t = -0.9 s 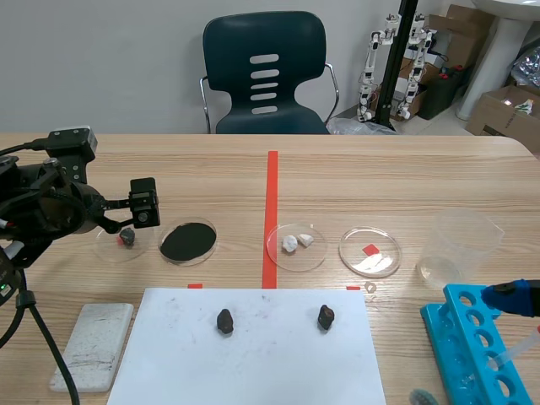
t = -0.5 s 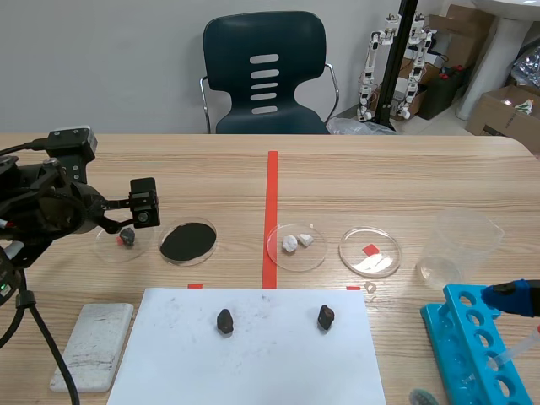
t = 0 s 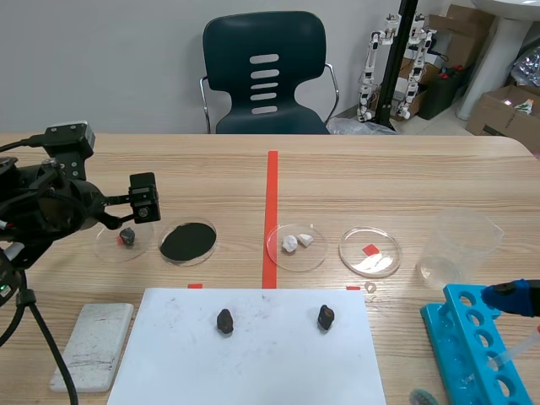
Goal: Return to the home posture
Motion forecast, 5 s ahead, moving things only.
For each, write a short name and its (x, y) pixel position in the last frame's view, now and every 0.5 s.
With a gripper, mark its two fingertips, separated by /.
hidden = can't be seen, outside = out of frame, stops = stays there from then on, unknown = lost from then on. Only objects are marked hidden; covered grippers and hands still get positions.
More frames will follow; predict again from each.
robot's left gripper: (80, 212)/(143, 202) (66, 210)/(128, 205) (74, 182)/(137, 205) (65, 201)/(137, 249) (56, 266)/(125, 335) (56, 272)/(124, 342) stops

